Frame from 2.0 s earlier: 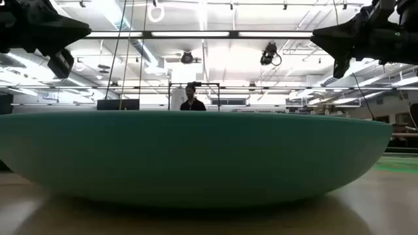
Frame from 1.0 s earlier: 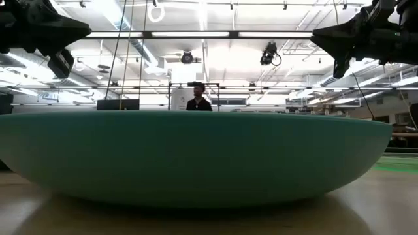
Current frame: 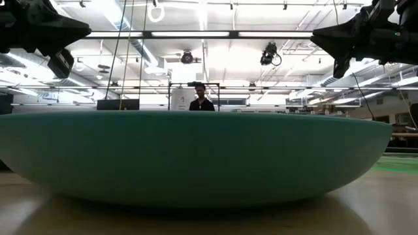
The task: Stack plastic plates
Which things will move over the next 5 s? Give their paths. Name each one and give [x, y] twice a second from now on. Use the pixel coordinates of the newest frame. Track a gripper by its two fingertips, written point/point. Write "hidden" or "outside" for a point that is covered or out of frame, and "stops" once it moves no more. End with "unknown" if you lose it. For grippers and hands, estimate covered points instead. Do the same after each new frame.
robot's left gripper: [90, 31]/[88, 28] [90, 31]/[88, 28] [90, 31]/[88, 28] [90, 23]/[88, 20] outside [101, 15]/[100, 13] [111, 29]/[110, 27] [119, 18]/[119, 16] [121, 9]/outside [120, 5]/outside [122, 6]/outside
robot's right gripper: [311, 33]/[309, 39] [311, 33]/[309, 39] [311, 33]/[309, 39] [311, 33]/[309, 39] [311, 32]/[309, 37] [311, 29]/[309, 35] [299, 44]/[298, 49] [283, 40]/[282, 46] [266, 43]/[266, 48] [270, 47]/[267, 53] [370, 61]/[334, 61]

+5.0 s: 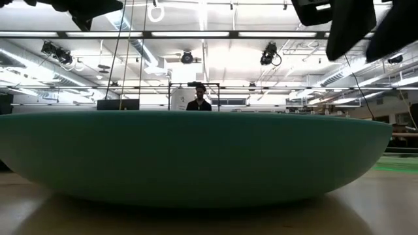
large green plate: [189, 157] [189, 157] [193, 157] [204, 83] [235, 76] [277, 112] [304, 134] [304, 142] stops
robot's left gripper: [122, 6]/outside [129, 16]/[128, 7] [129, 15]/[128, 6] [130, 15]/[128, 6] [130, 15]/[128, 7] [129, 15]/[128, 7] [130, 16]/[129, 7] [131, 29]/[131, 19] [130, 30]/[127, 17] [126, 54]/[126, 42] [110, 55]/[107, 40]
robot's right gripper: [370, 61]/[334, 61] [402, 152]/[338, 130] [361, 179]/[337, 169] [316, 104]/[311, 102] [290, 92]/[289, 92] [301, 123]/[300, 122] [311, 139]/[311, 138] [314, 141]/[309, 136] [301, 124]/[300, 122] [243, 100]/[242, 101] [184, 107]/[185, 108]

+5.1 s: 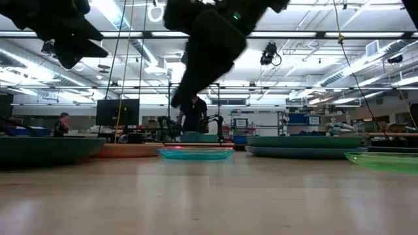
dark teal plate: [20, 151] [20, 151] [20, 151] [20, 151] [28, 141] [42, 131] [71, 127] [124, 116] [194, 107] [256, 118] [297, 131]
robot's left gripper: [106, 54]/[102, 39] [97, 50]/[90, 34] [97, 52]/[89, 36] [99, 54]/[92, 39] [100, 53]/[93, 38] [99, 53]/[93, 39] [108, 58]/[104, 48] [112, 62]/[110, 52] stops
robot's right gripper: [172, 104]/[172, 105] [100, 108]/[102, 107] [76, 107]/[75, 102] [80, 142]/[77, 132] [98, 161]/[94, 153] [95, 158]/[94, 157] [111, 140]/[111, 139] [157, 123]/[156, 122] [202, 104]/[201, 104] [248, 122]/[248, 121] [284, 133]/[284, 132]

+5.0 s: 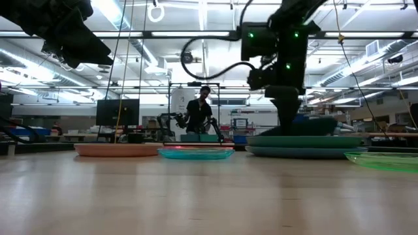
robot's left gripper: [112, 62]/[110, 53] [112, 62]/[110, 53] [112, 62]/[110, 53] [111, 63]/[109, 53] [113, 60]/[111, 51] [109, 54]/[106, 43] [109, 57]/[106, 47] [109, 58]/[107, 50] [108, 60]/[106, 51] [98, 71]/[96, 62] [99, 71]/[97, 62]
robot's right gripper: [284, 133]/[284, 132] [286, 139]/[287, 138] [276, 124]/[278, 124] [213, 109]/[213, 109] [166, 111]/[167, 110] [149, 91]/[150, 89] [137, 49]/[140, 50] [122, 77]/[125, 77] [101, 94]/[104, 93] [78, 108]/[82, 104] [77, 118]/[82, 112]

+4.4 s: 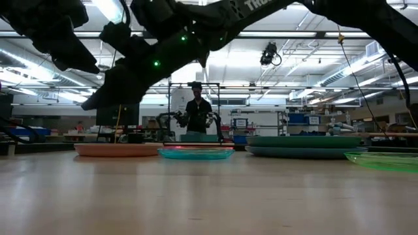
opaque salmon orange plate: [119, 150] [119, 150] [119, 150] [120, 149] [124, 147] [119, 138] [136, 121] [181, 111] [219, 108] [248, 102] [281, 112]
translucent turquoise plate: [196, 154] [196, 154] [196, 154] [196, 154] [196, 154] [201, 154] [204, 154] stops
robot's right gripper: [81, 105]/[85, 102] [77, 117]/[81, 112] [80, 122]/[84, 115] [118, 153]/[120, 144] [126, 157]/[126, 153] [121, 155]/[120, 154] [130, 128]/[130, 126] [179, 123]/[179, 122] [213, 114]/[214, 113] [236, 111]/[236, 110] [267, 115]/[267, 114]

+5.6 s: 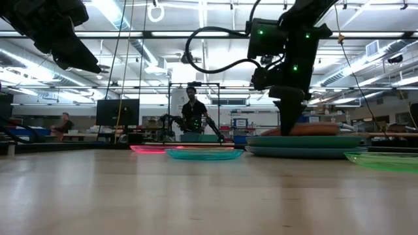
translucent turquoise plate: [204, 154] [204, 154] [204, 154] [204, 154] [204, 154] [204, 154] [204, 154] [207, 149] [200, 133] [229, 115] [279, 129]
robot's left gripper: [99, 71]/[97, 63] [99, 71]/[97, 63] [100, 71]/[97, 62] [106, 65]/[105, 57] [109, 62]/[108, 55] [110, 65]/[108, 59] stops
robot's right gripper: [284, 137]/[285, 136] [281, 134]/[283, 133] [259, 114]/[263, 115] [232, 102]/[232, 103] [216, 109]/[212, 107] [214, 144]/[208, 136] [225, 159]/[219, 152] [227, 162]/[226, 161] [222, 138]/[222, 138] [238, 113]/[238, 113] [278, 126]/[278, 125]

